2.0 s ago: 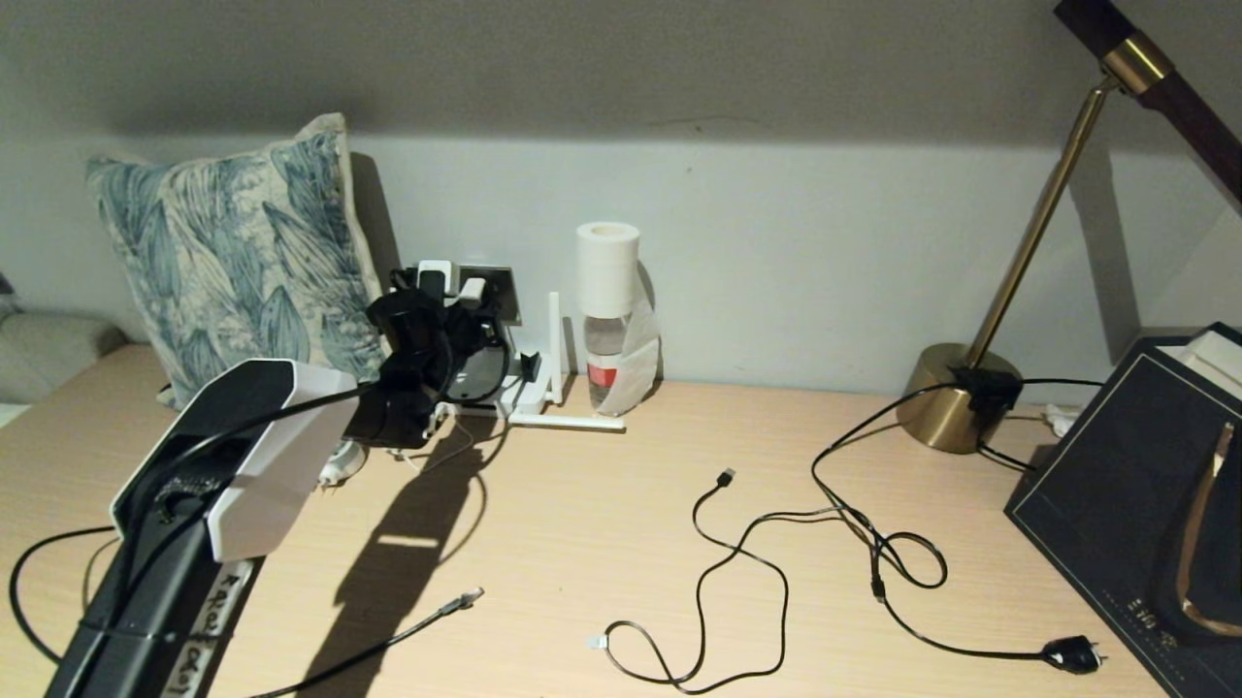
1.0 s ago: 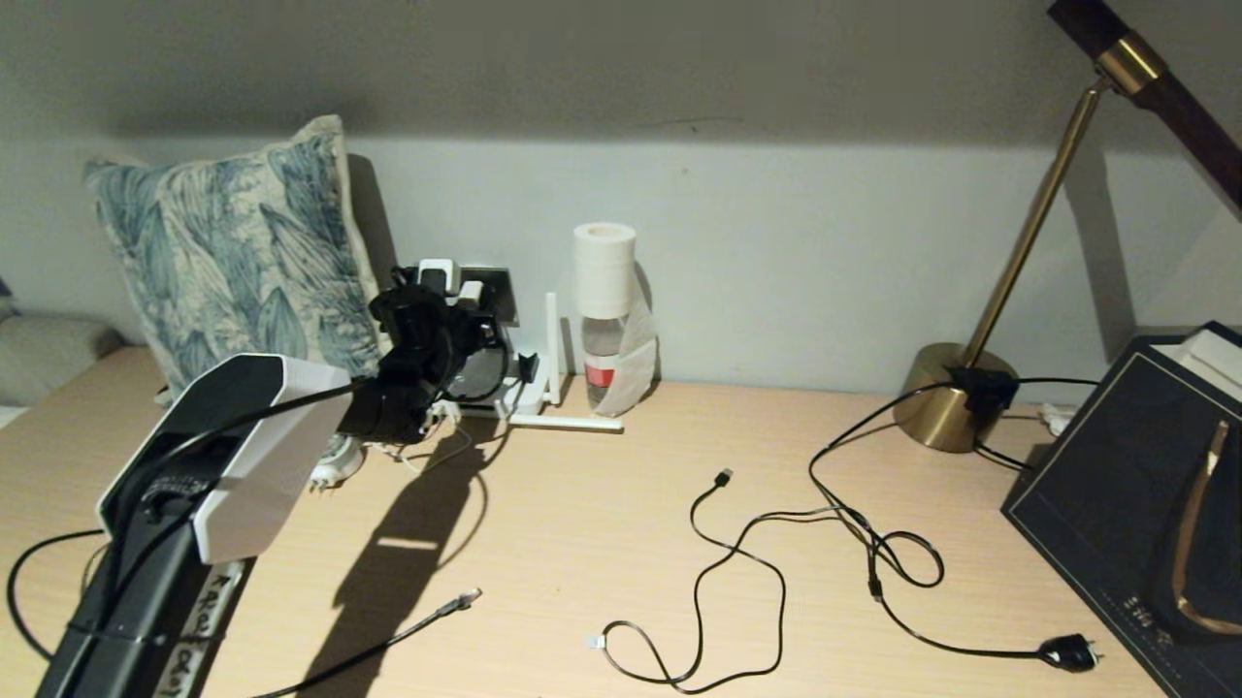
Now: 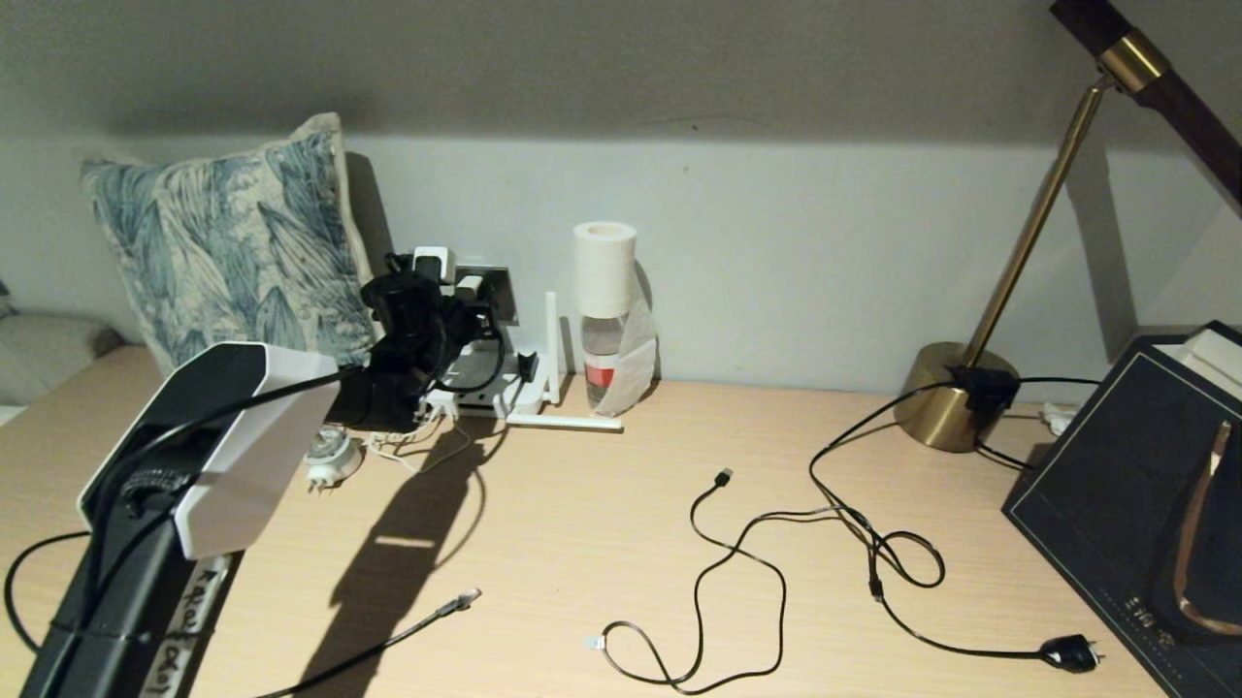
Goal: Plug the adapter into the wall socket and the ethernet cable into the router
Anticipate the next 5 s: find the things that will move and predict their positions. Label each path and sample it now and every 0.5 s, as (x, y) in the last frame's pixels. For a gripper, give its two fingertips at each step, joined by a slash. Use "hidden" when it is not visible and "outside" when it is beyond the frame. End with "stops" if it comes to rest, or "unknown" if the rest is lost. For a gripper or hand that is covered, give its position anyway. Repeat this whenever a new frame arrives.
white power adapter: (468, 295) (466, 295) (466, 295) (466, 295) (466, 295) (466, 295) (466, 296) (467, 297) (471, 300) (462, 322) (437, 395)
black robot gripper: (454, 297)/(483, 299) (453, 295)/(482, 297) (452, 295)/(481, 297) (452, 295)/(481, 298) (452, 295)/(481, 298) (452, 295)/(481, 299) (452, 296)/(481, 300) (454, 297)/(483, 301) (457, 298)/(488, 302) (447, 321)/(479, 324) (429, 387)/(455, 393)

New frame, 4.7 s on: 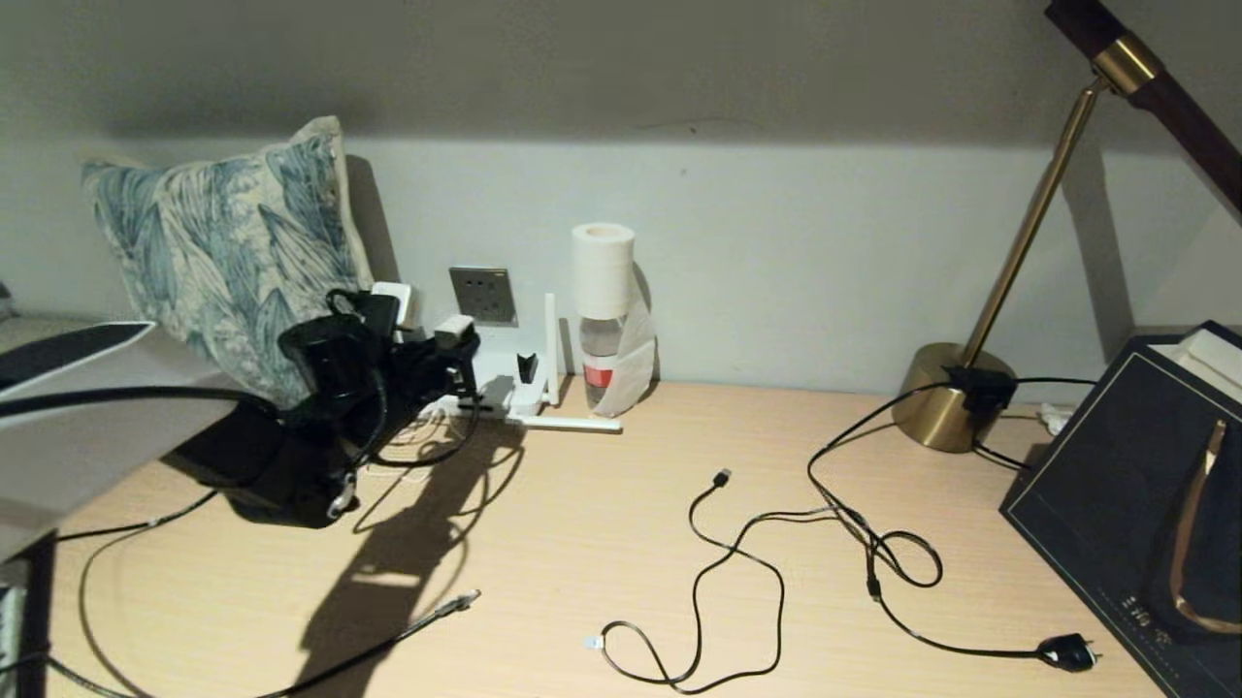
white power adapter: (456, 335) (420, 447) (411, 487) (407, 510) (404, 533) stops
black robot gripper: (441, 335)/(473, 337) (420, 432)/(440, 442) (414, 468)/(431, 483) (412, 489)/(429, 508) (409, 510)/(427, 533) (407, 507)/(432, 533) (395, 496)/(446, 537) (389, 485)/(453, 526) (384, 449)/(450, 485) (356, 403)/(422, 425) (217, 505)/(325, 534)

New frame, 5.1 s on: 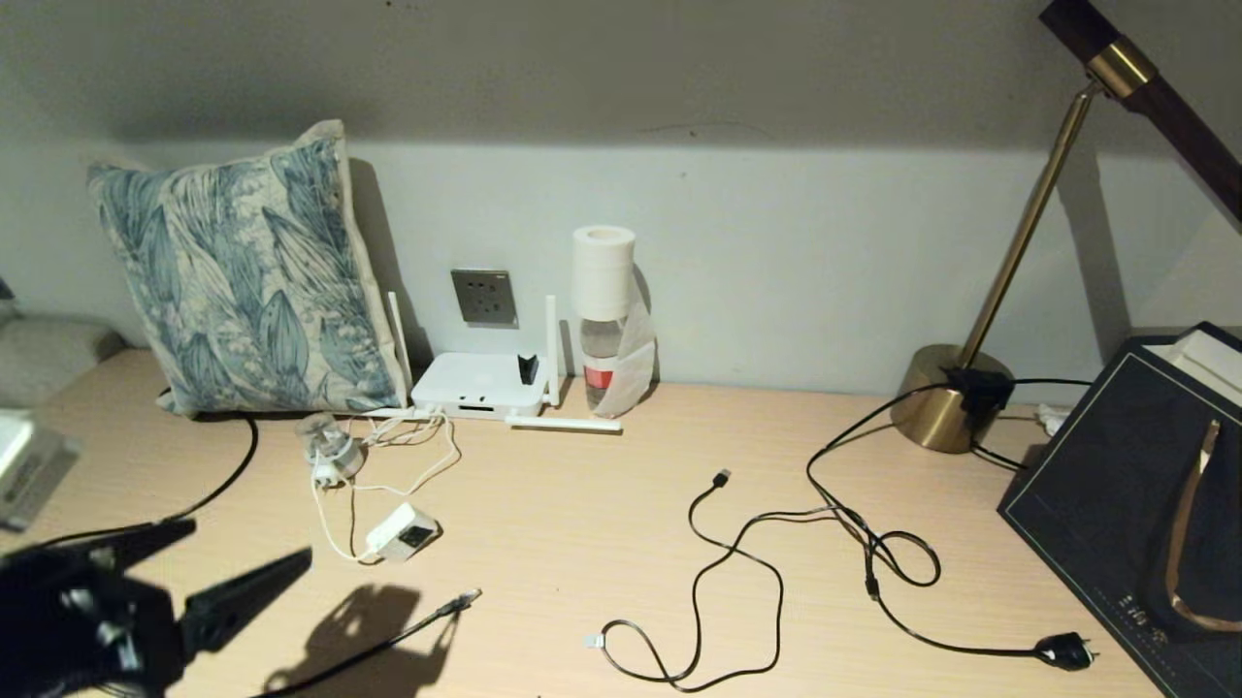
white power adapter: (404, 533) (404, 533) (405, 534) (406, 535) (400, 552) (396, 564) stops

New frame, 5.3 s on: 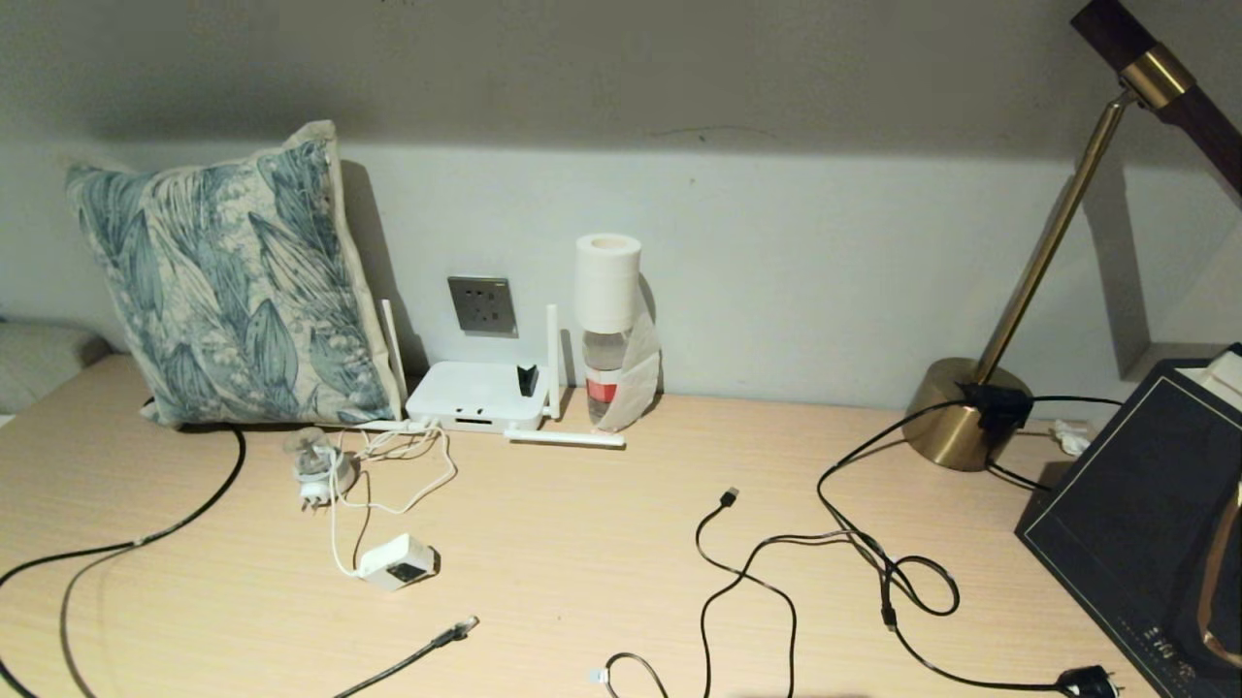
white power adapter: (396, 564) (396, 564) (396, 564) (396, 564) (396, 564) (396, 564) (396, 564) (396, 564) (397, 563) (405, 543) (415, 518)
black robot gripper: outside outside (244, 455)/(274, 474) (347, 362)/(385, 393) (368, 417)/(388, 479) (385, 460)/(392, 543) (393, 477)/(399, 562) (401, 495)/(406, 580) (407, 515)/(411, 583) (414, 511)/(420, 557) (423, 496)/(431, 527)

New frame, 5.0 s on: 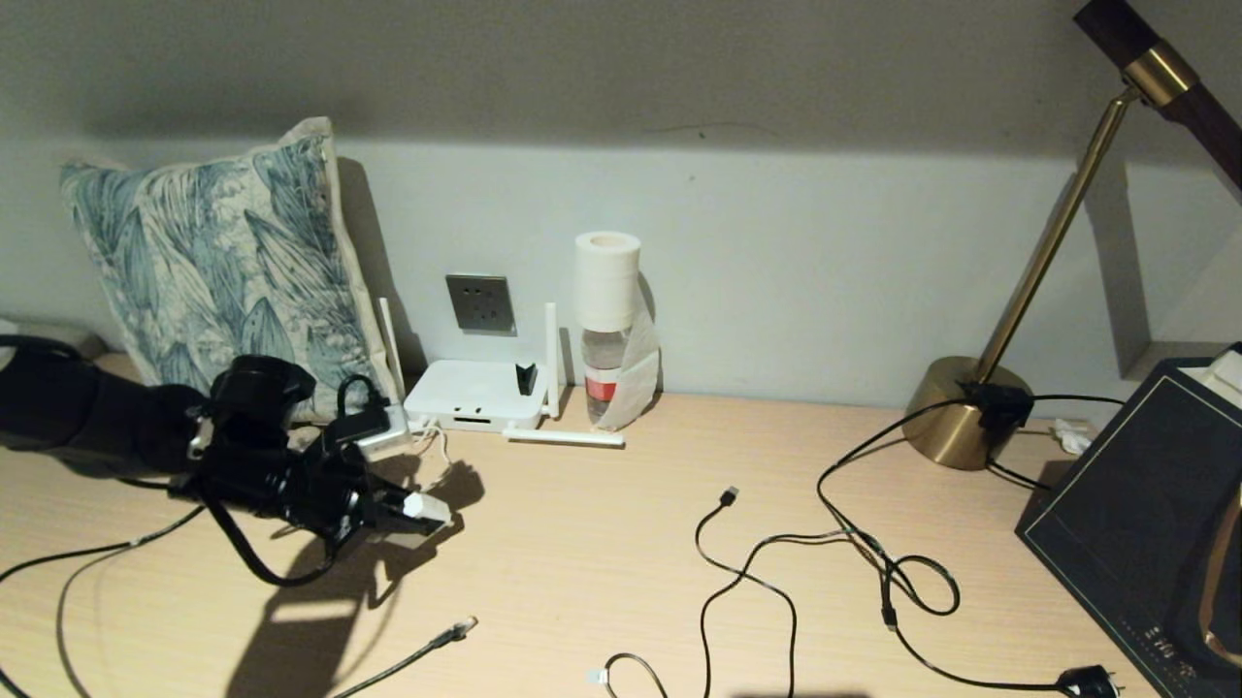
white power adapter: (415, 518) (419, 407) (426, 358) (439, 349) (447, 339) (444, 330) (449, 327) (456, 325) stops
black robot gripper: (423, 496)/(431, 527) (419, 386)/(438, 395) (416, 348)/(447, 350) (425, 343)/(457, 346) (433, 335)/(466, 336) (429, 330)/(462, 328) (434, 327)/(467, 324) (440, 325)/(473, 321) stops

